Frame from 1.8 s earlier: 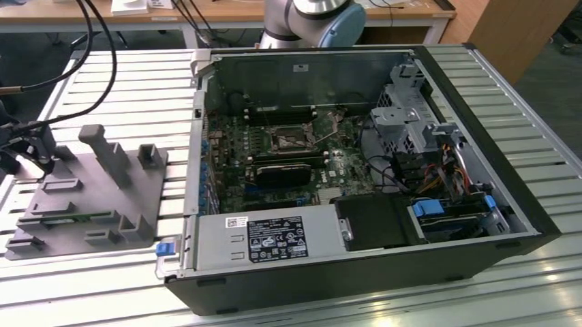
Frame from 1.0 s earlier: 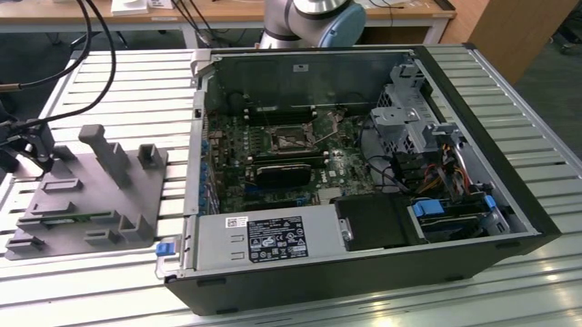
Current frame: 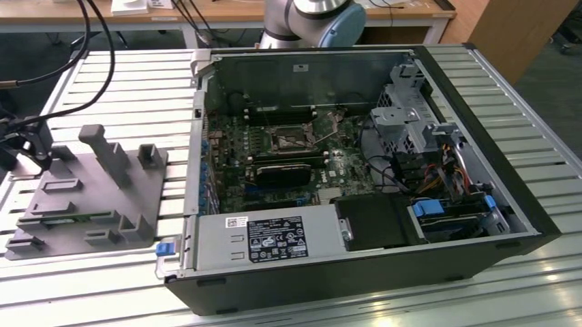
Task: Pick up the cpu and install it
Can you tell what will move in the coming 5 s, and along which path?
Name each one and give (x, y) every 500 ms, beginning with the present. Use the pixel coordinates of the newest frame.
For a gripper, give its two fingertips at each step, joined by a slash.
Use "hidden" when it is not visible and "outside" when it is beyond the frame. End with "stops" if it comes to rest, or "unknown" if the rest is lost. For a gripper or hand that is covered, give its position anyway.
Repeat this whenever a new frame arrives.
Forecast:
square silver CPU: (25, 166) (24, 166) (23, 164) (21, 163) (20, 162) (19, 161) (17, 159) (16, 158) (14, 156) stops
gripper: (54, 176)/(25, 177) (54, 175)/(24, 176) (53, 174)/(23, 175) (52, 172)/(22, 174) (51, 171)/(21, 172) (50, 170)/(19, 171) (49, 169)/(18, 170) (47, 167)/(17, 168) (46, 166)/(15, 167) stops

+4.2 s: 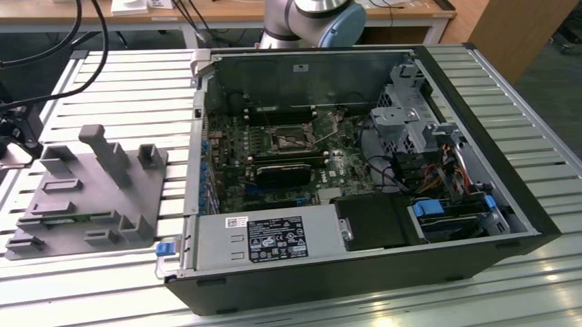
square silver CPU: (14, 155) (12, 154) (11, 152) (9, 151) (8, 149) (5, 146) (3, 142) (1, 139) (0, 137) hidden hidden
gripper: (45, 165)/(15, 166) (44, 164)/(13, 165) (42, 162)/(11, 163) (41, 161)/(10, 162) (39, 159)/(7, 160) (36, 155)/(3, 156) (32, 152)/outside (29, 149)/outside (26, 146)/outside (23, 143)/outside (21, 140)/outside

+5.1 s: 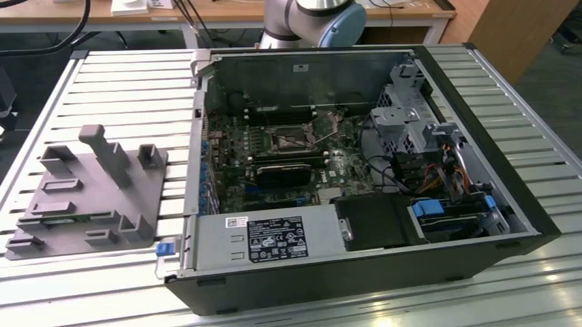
gripper: (20, 140)/outside (17, 137)/outside (14, 133)/outside (10, 130)/outside (4, 123)/outside outside outside outside outside outside outside

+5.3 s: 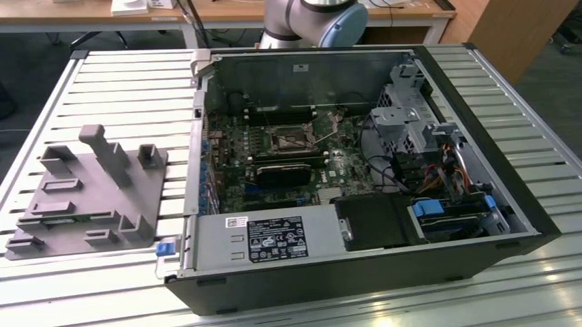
square silver CPU: hidden hidden hidden (0, 73) (4, 72) (8, 72) (15, 71) (23, 71) (30, 71) (37, 70) (46, 70)
gripper: (1, 90)/outside (11, 89)/outside (19, 89)/outside (28, 88)/outside (35, 88)/outside (42, 88)/(3, 88) (50, 88)/(11, 88) (57, 87)/(18, 88) (64, 87)/(25, 87) (70, 87)/(31, 87) (78, 86)/(40, 87)

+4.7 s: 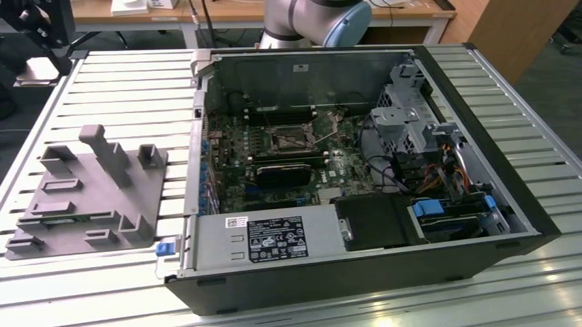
square silver CPU: (40, 70) (49, 69) (58, 69) (65, 68) (71, 67) (77, 66) (82, 65) (87, 64) (92, 63) (97, 63) (102, 62)
gripper: (73, 87)/(34, 87) (81, 86)/(43, 86) (90, 85)/(53, 85) (96, 83)/(59, 84) (101, 82)/(64, 83) (106, 81)/(69, 81) (110, 80)/(74, 80) (115, 79)/(79, 79) (120, 78)/(84, 78) (124, 77)/(89, 77) (128, 76)/(93, 76)

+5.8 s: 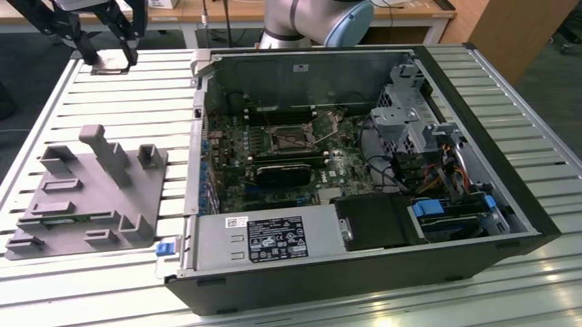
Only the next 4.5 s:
square silver CPU: (110, 61) (115, 60) (119, 59) (123, 58) (127, 57) (134, 55) (146, 53) (163, 53) (174, 53) (181, 53)
gripper: (136, 75)/(102, 75) (140, 74)/(106, 74) (144, 72)/(110, 73) (147, 71)/(113, 71) (151, 70)/(118, 70) (157, 67)/(124, 67) (169, 65)/(136, 65) (185, 65)/(153, 65) (197, 65)/(165, 65) (206, 65)/(175, 65)

